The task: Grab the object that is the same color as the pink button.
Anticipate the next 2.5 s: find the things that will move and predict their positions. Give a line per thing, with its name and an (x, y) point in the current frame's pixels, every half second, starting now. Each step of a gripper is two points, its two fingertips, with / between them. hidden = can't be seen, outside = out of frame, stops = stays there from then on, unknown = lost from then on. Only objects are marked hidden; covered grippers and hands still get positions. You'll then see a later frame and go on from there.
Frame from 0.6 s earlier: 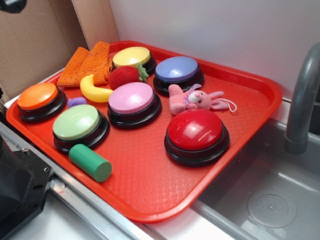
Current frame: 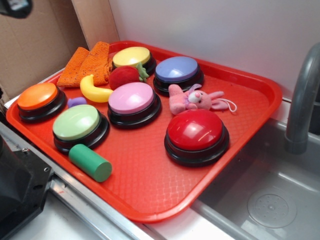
pink plush bunny: (194, 101) (194, 101) (194, 101) (194, 100) (192, 98) (186, 99)
robot's right gripper: (4, 12)/(28, 19) (76, 29)/(111, 35) (142, 67)/(182, 76) (180, 89)/(219, 99) (186, 96)/(217, 103) (186, 99)/(209, 104)

